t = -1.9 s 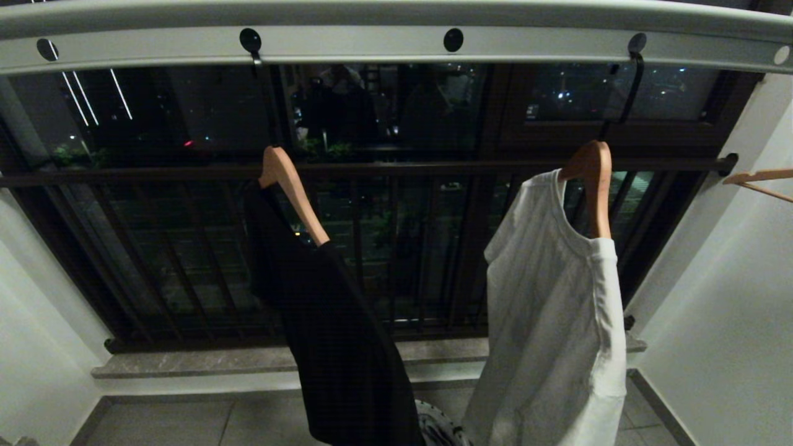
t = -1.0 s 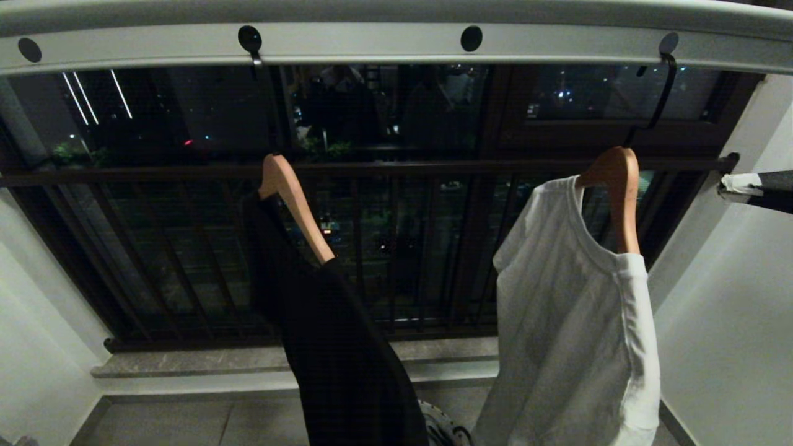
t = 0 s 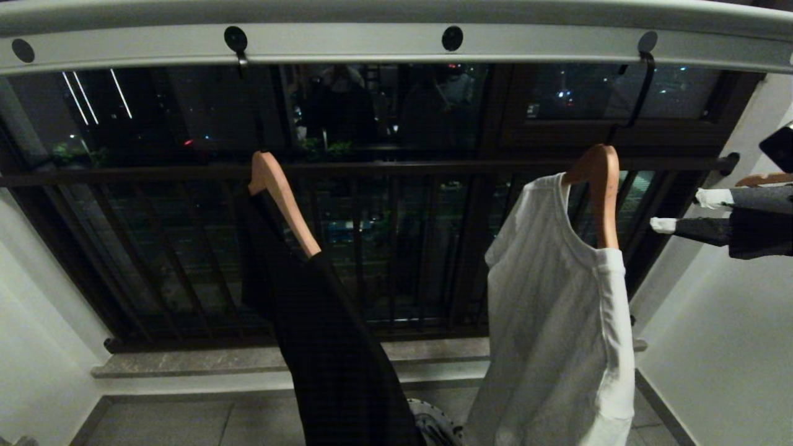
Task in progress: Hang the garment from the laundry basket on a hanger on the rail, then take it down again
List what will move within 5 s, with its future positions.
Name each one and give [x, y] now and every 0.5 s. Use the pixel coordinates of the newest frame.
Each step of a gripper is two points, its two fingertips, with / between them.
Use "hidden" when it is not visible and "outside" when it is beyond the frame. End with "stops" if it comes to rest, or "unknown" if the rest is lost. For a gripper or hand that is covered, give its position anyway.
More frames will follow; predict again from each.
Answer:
white printed T-shirt: [555, 331] [552, 329] [555, 329] [566, 332] [573, 334] [565, 333] [551, 330] [550, 328] [557, 328] [564, 327] [570, 326]
wooden hanger with black hook: [596, 191] [593, 188] [596, 186] [607, 191] [614, 195] [606, 194] [593, 188] [592, 186] [598, 185] [603, 184] [606, 183]
robot's right gripper: [706, 198]/[662, 223] [643, 198]/[607, 224] [614, 187]/[587, 213] [593, 180]/[574, 206] [593, 178]/[574, 204] [591, 184]/[573, 206] [586, 187]/[566, 201] [585, 187]/[565, 195] [579, 187]/[569, 192] stops

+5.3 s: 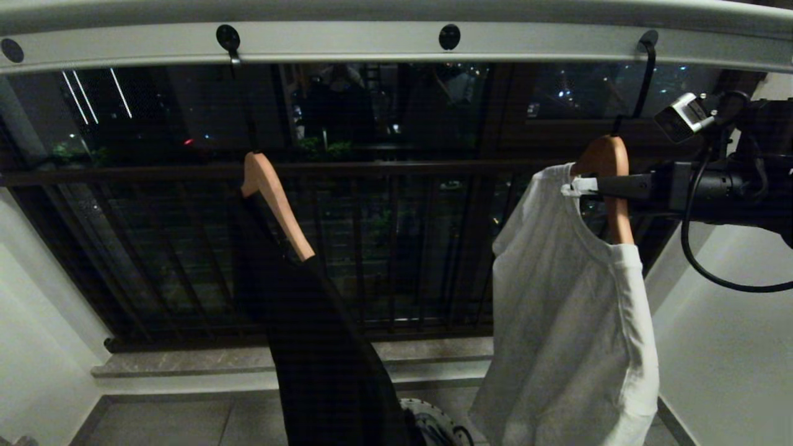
white printed T-shirt: [570, 327] [574, 324] [581, 321] [603, 318] [630, 324] [633, 334] [631, 340] [634, 340] [636, 331] [638, 325] [639, 324]
wooden hanger with black hook: [606, 183] [613, 178] [624, 172] [648, 165] [682, 171] [711, 194] [736, 211] [750, 219] [758, 204] [766, 193] [769, 191]
robot's right gripper: [583, 186]/[574, 190] [587, 181]/[578, 186] [598, 174]/[587, 179] [620, 165]/[605, 172] [657, 166]/[635, 175] [687, 193]/[659, 199] [717, 220]/[682, 221] [734, 230]/[695, 229] [750, 209]/[707, 209] [767, 205]/[719, 204] [770, 208]/[722, 206]

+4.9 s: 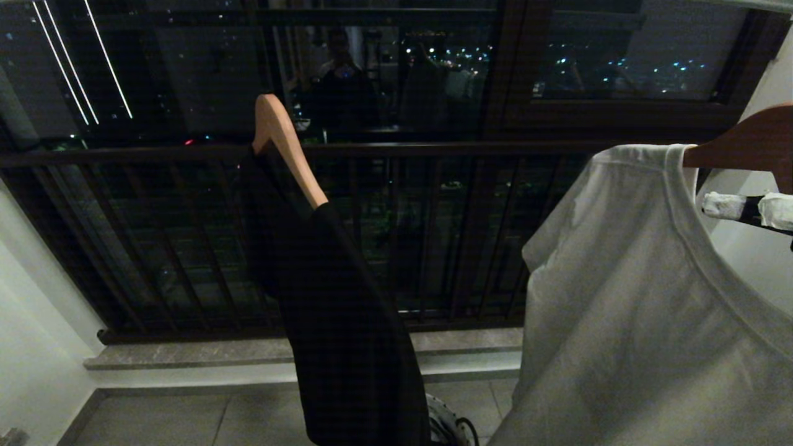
white printed T-shirt: [639, 322] [638, 328] [639, 324] [640, 321] [641, 321] [644, 319] [646, 318] [648, 316] [649, 314] [659, 302] [668, 279]
wooden hanger with black hook: [771, 187] [767, 197] [769, 191] [771, 185] [777, 185] [782, 181] [785, 178] [787, 176] [788, 172] [792, 152] [792, 111]
robot's right gripper: [773, 203]/[724, 202] [767, 214]/[719, 212] [773, 203]/[724, 201] [775, 201]/[725, 200] [782, 203]/[731, 201] outside/[740, 201] outside/[746, 197] outside/[749, 196] outside/[750, 195] outside/[774, 175] outside

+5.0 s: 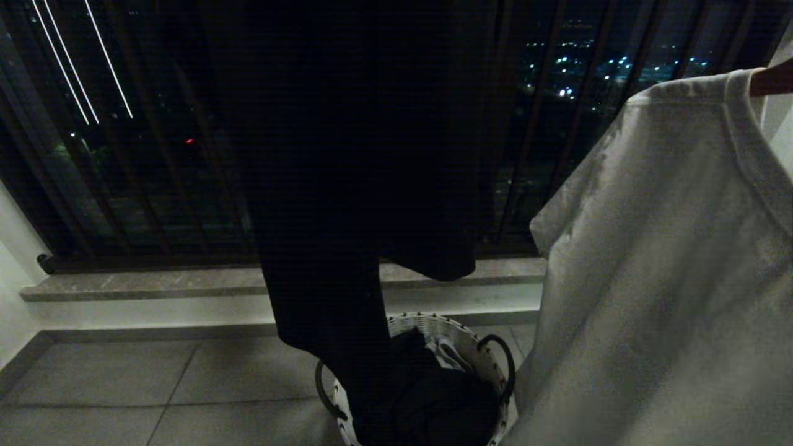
white printed T-shirt: [668, 279] [661, 283] [634, 286] [597, 293] [518, 316] [475, 347] [455, 370] [453, 379] [453, 373] stops
wooden hanger with black hook: [792, 111] [781, 100] [709, 90] [623, 90] [526, 149] hidden [404, 287] [401, 306] [396, 319] hidden hidden
robot's right gripper: outside outside/[749, 106] [716, 57]/[685, 76] [596, 76]/[583, 94] [491, 138]/[492, 149] [424, 209]/[432, 213] [388, 269]/[401, 268] [382, 313]/[397, 308] [384, 331]/[399, 322] [380, 342]/[394, 330] [380, 348]/[392, 334]

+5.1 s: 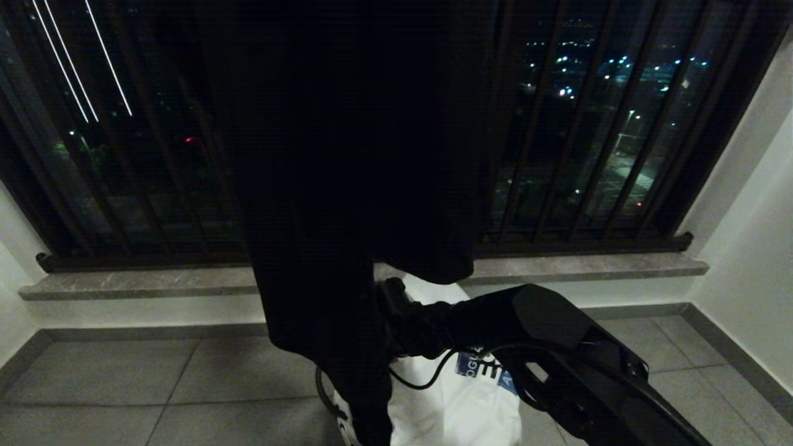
robot's right gripper: [380, 349]/[392, 334] [377, 360]/[398, 333] [371, 366]/[403, 332] [439, 391]/[444, 385] [521, 371]/[522, 371] [692, 299]/[694, 299] outside outside outside outside outside

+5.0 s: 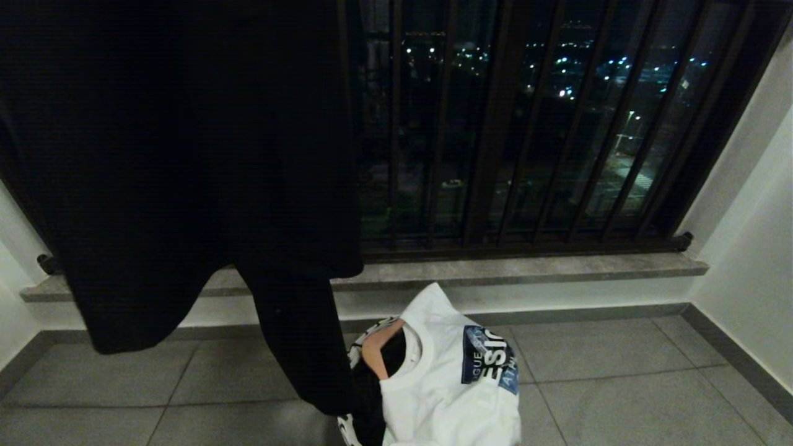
white printed T-shirt: [446, 378] [446, 379] [445, 384] [442, 390] [438, 400] [436, 409] [434, 416] [432, 423] [430, 426] stops
wooden hanger with black hook: [383, 348] [383, 351] [383, 358] [383, 368] [383, 383] [383, 397] [384, 411] [384, 420] [384, 424] stops

